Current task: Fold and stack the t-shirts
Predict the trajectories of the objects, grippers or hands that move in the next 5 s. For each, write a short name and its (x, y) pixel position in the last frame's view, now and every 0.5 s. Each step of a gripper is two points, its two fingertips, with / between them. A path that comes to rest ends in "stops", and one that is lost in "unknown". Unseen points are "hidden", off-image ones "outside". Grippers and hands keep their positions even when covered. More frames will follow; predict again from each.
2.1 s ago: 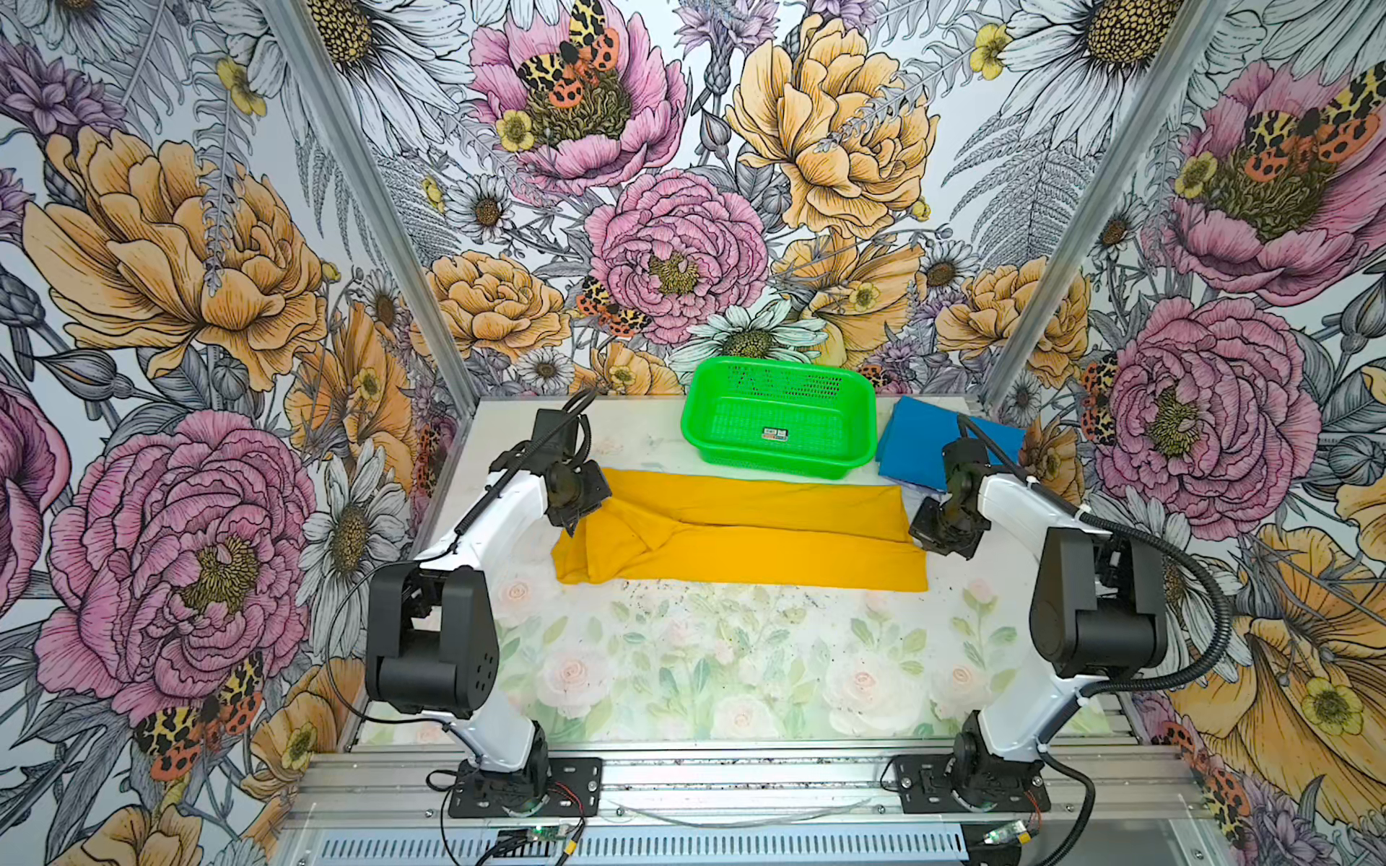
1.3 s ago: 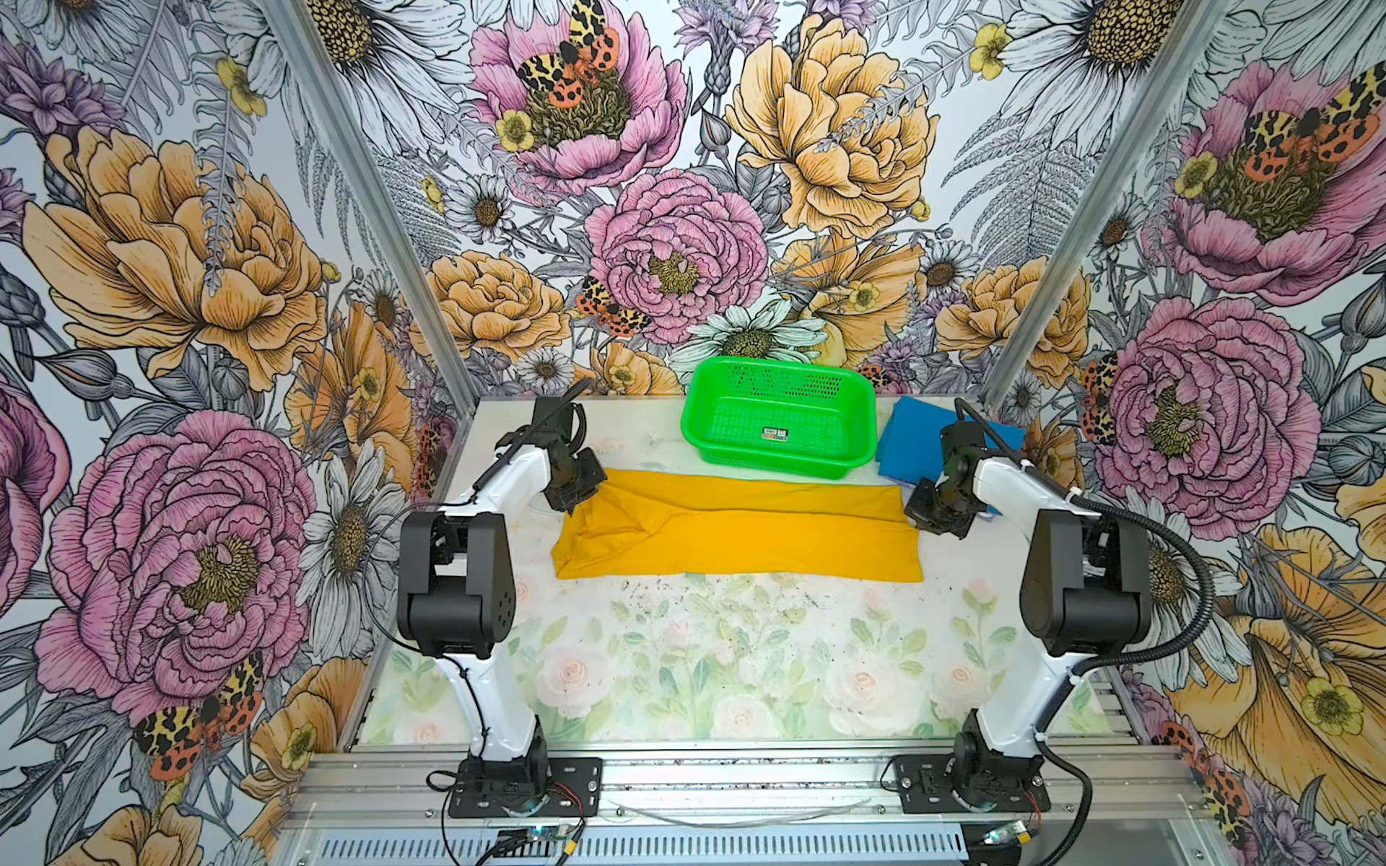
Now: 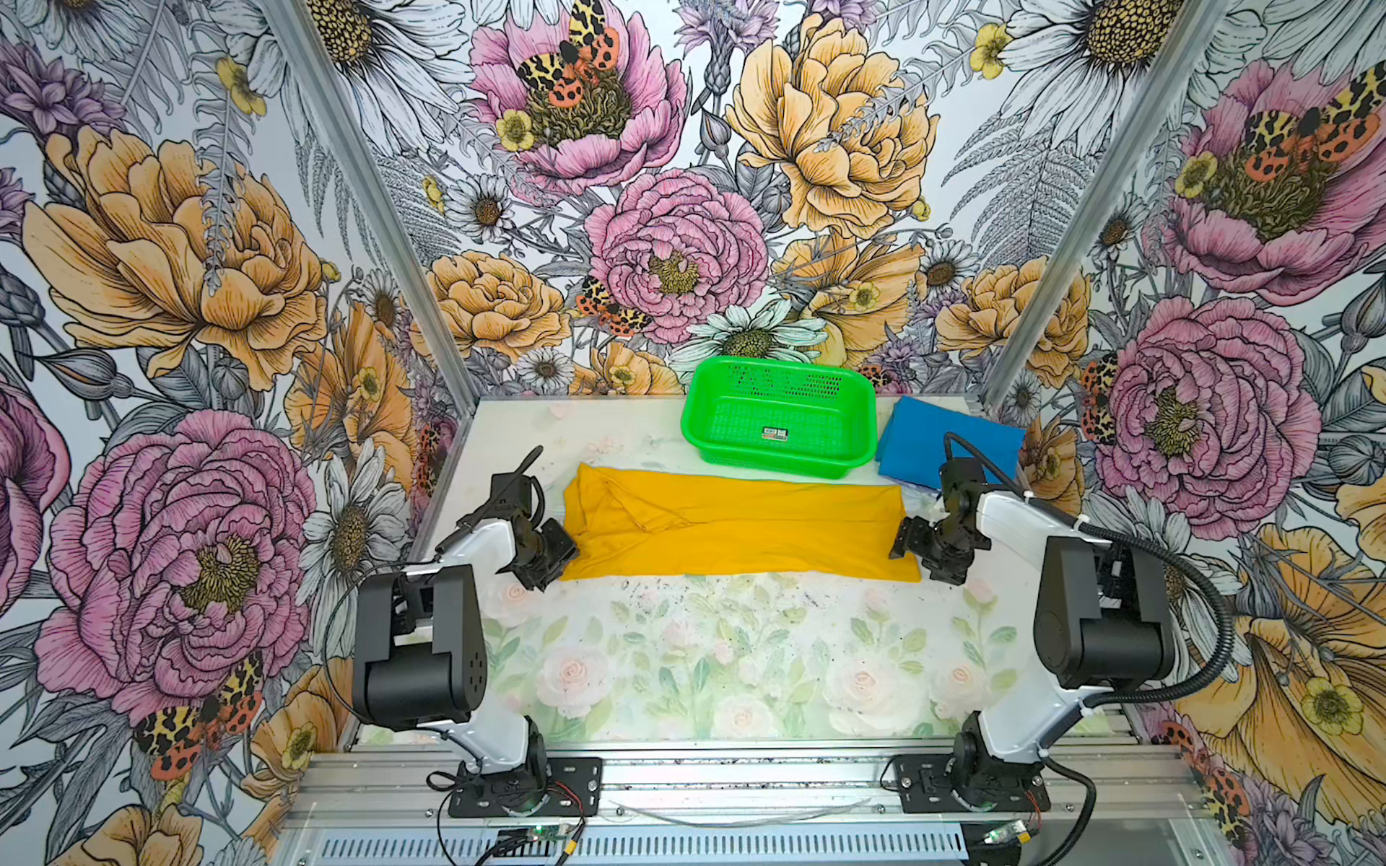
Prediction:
yellow t-shirt: (732, 526) (732, 526) (720, 530) (694, 550) (677, 571) stops
left gripper: (539, 589)/(576, 552) (541, 600)/(570, 563) (538, 584)/(548, 574) (538, 533)/(546, 526) (555, 484)/(573, 467) (552, 536)/(597, 494) (600, 657)/(663, 608) (674, 727)/(706, 692) (696, 745)/(716, 719) (683, 743)/(692, 735) (646, 713)/(653, 706)
right gripper: (890, 554)/(927, 578) (892, 559)/(925, 578) (888, 575)/(896, 581) (816, 640)/(823, 647) (750, 697)/(765, 703) (773, 649)/(805, 648) (790, 658)/(822, 652) (800, 674)/(823, 667) (800, 684)/(816, 679) (796, 692)/(805, 691) (759, 687)/(768, 691)

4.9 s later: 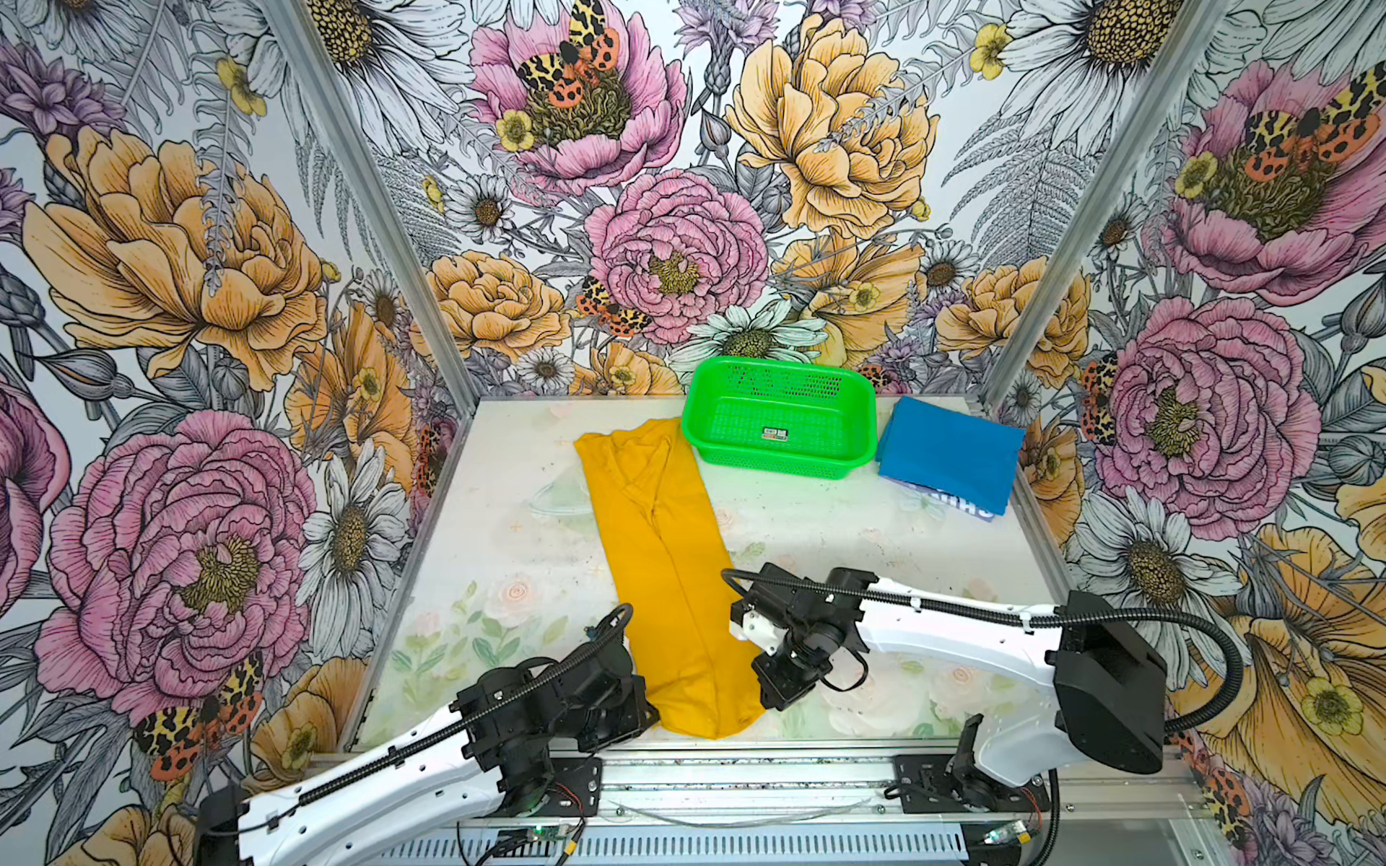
yellow t-shirt: (673, 580) (665, 548) (661, 537) (658, 527) (656, 522) (656, 522) (695, 611) stops
left gripper: (648, 721)/(654, 714) (639, 658)/(643, 652) (614, 621)/(636, 599) (589, 583)/(630, 546) (565, 556)/(624, 498) (572, 598)/(619, 543) (567, 604)/(617, 552) (596, 623)/(640, 583) (607, 631)/(639, 598) (616, 627)/(644, 602) (617, 626)/(645, 602)
right gripper: (765, 704)/(773, 708) (725, 576)/(732, 580) (714, 539)/(732, 543) (703, 502)/(732, 507) (717, 509)/(754, 511) (728, 578)/(738, 580) (771, 691)/(777, 695) (735, 605)/(764, 600) (734, 580)/(759, 575) stops

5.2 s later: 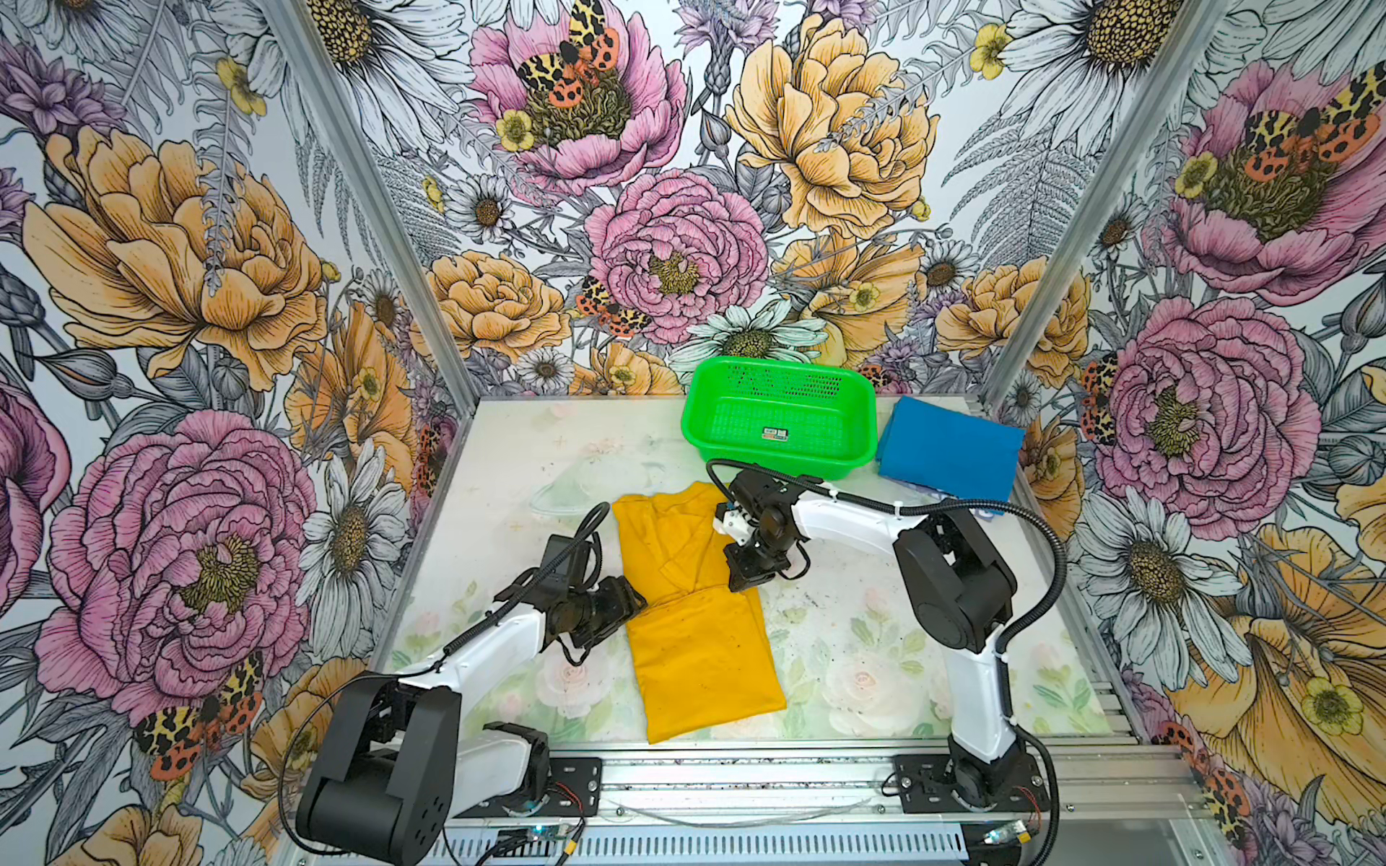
yellow t-shirt: (695, 611) (697, 610) (699, 608) (695, 606) (695, 606) (695, 606) (695, 607) (697, 611) (713, 634) (734, 653) (737, 637)
left gripper: (617, 626)/(645, 602) (630, 614)/(637, 608) (635, 607)/(644, 598) (606, 615)/(650, 578) (632, 667)/(678, 632) (640, 723)/(670, 697) (650, 737)/(665, 722) (647, 742)/(654, 735) (644, 737)/(648, 730) (656, 688)/(658, 680) (668, 617)/(670, 608)
right gripper: (730, 589)/(749, 585) (742, 587)/(750, 586) (753, 580)/(763, 581) (741, 569)/(777, 567) (758, 658)/(790, 654) (770, 699)/(795, 700) (769, 706)/(787, 710) (773, 716)/(785, 721) (779, 747)/(788, 751) (783, 759)/(789, 763) (788, 695)/(795, 701)

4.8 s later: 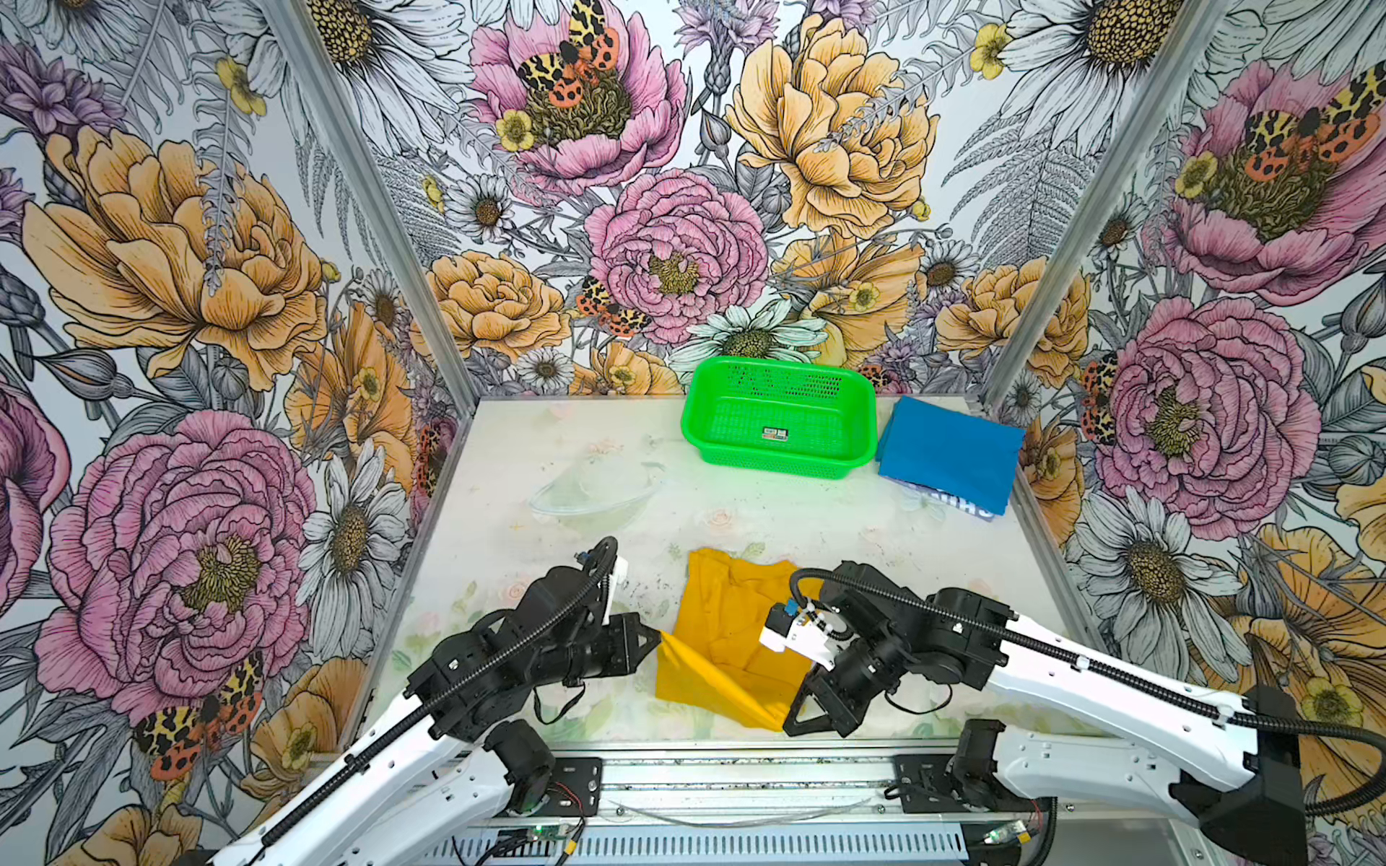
left gripper: (658, 641)/(661, 632) (682, 580)/(684, 572) (695, 551)/(697, 544) (698, 543)/(709, 533) (688, 550)/(718, 534) (692, 549)/(728, 533) (701, 548)/(731, 536) (708, 545)/(723, 539) (697, 545)/(705, 539) stops
right gripper: (784, 727)/(790, 732) (795, 647)/(801, 654) (808, 607)/(813, 612) (817, 591)/(827, 599) (812, 575)/(845, 586) (813, 571)/(851, 582) (816, 572)/(851, 582) (815, 575)/(850, 586) (809, 581)/(844, 590) (804, 580)/(832, 586) (805, 569)/(817, 574)

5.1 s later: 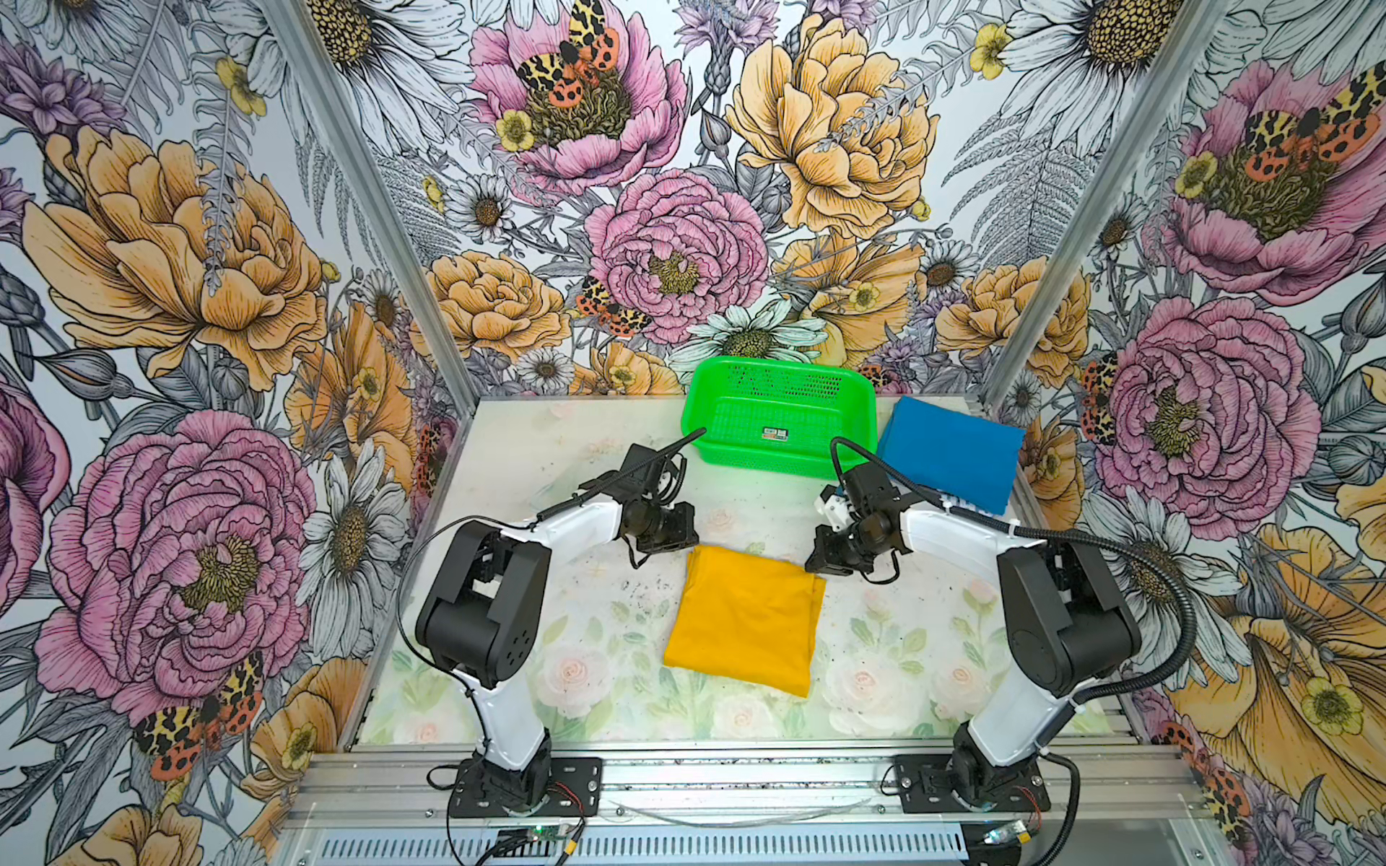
left gripper: (691, 546)/(697, 539) (693, 546)/(700, 539) (684, 539)/(721, 526) (699, 550)/(749, 532) (702, 567)/(747, 549) (693, 572)/(729, 559) (691, 596)/(723, 588) (685, 607)/(704, 601) stops
right gripper: (806, 567)/(814, 572) (816, 572)/(825, 578) (810, 563)/(847, 574) (785, 569)/(826, 582) (784, 588)/(821, 601) (799, 597)/(825, 611) (794, 612)/(805, 638) (782, 611)/(794, 635) (762, 618)/(791, 631) (719, 597)/(745, 610) (719, 596)/(729, 609)

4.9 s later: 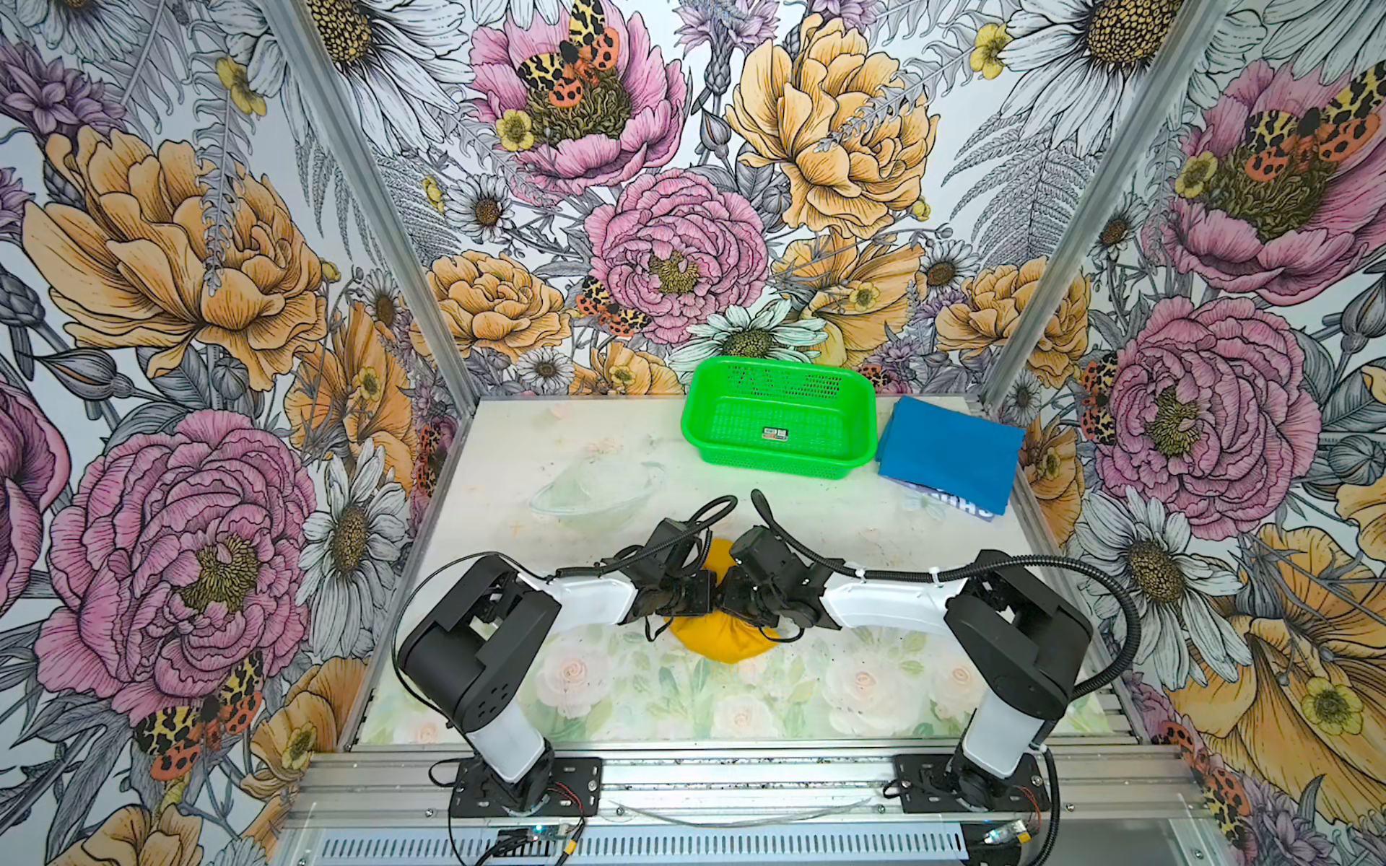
yellow t-shirt: (723, 602) (757, 587) (884, 515) (943, 442) (936, 432) (934, 434) (942, 440) (946, 442) (950, 440) (961, 450) (964, 452)
left gripper: (693, 613)/(713, 606) (669, 603)/(690, 588) (655, 607)/(676, 592) (658, 605)/(682, 588) (691, 591)/(724, 563) (739, 577)/(780, 542) (762, 582)/(802, 548) (767, 590)/(806, 556) (765, 593)/(804, 558) (763, 595)/(802, 560) (754, 594)/(793, 558)
right gripper: (717, 595)/(728, 608) (750, 587)/(757, 597) (874, 522)/(880, 531) (935, 439)/(941, 448) (931, 427)/(938, 436) (935, 420)/(946, 432) (974, 431)/(993, 452) (980, 461)/(1007, 480) (994, 467)/(1005, 475) (1013, 453)/(1024, 467) (943, 450)/(962, 468)

